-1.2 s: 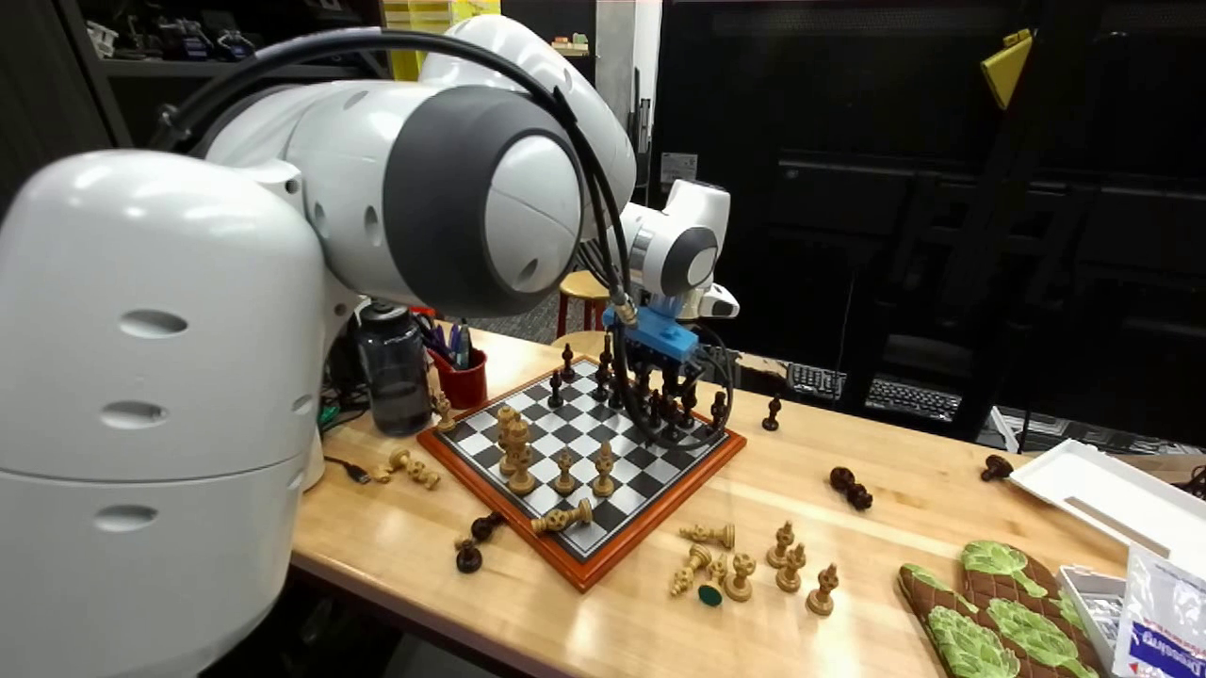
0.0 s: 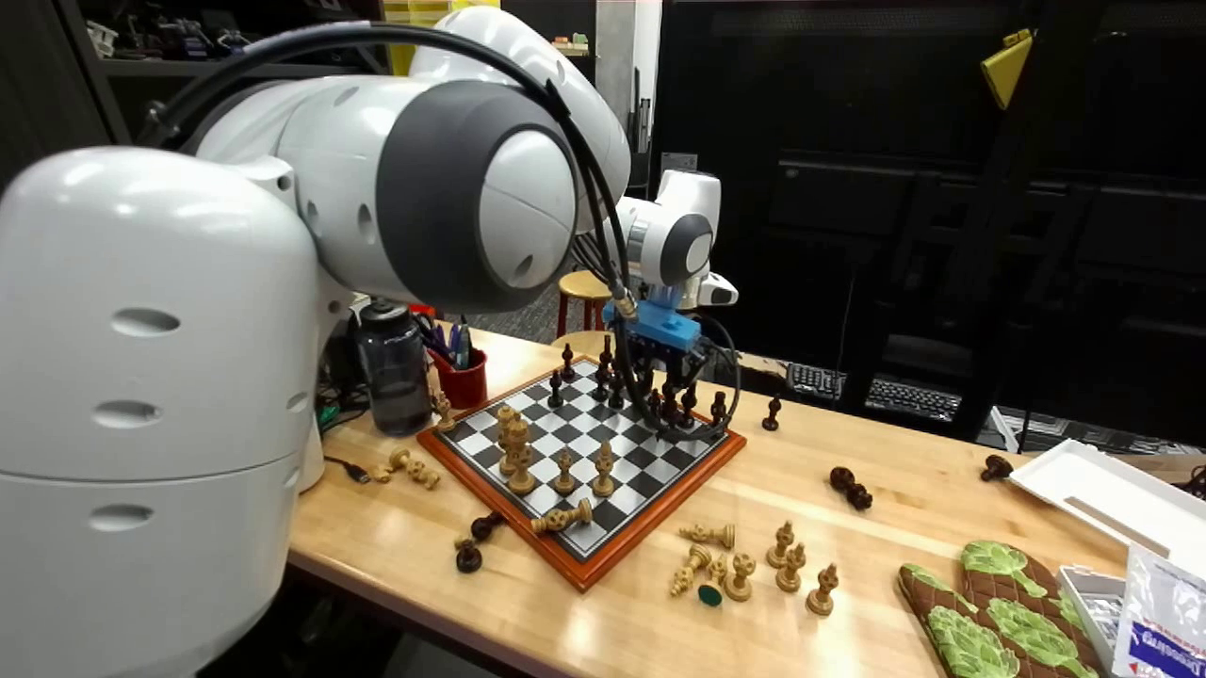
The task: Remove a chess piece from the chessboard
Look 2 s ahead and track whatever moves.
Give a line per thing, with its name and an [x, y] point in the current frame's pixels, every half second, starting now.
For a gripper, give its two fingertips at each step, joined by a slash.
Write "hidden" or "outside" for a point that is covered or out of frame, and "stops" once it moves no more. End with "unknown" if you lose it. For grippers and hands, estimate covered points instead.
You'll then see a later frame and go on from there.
gripper: [669, 403]/[647, 394] [667, 392]/[646, 384] [667, 374]/[641, 364] [679, 367]/[629, 349] [670, 385]/[617, 367]

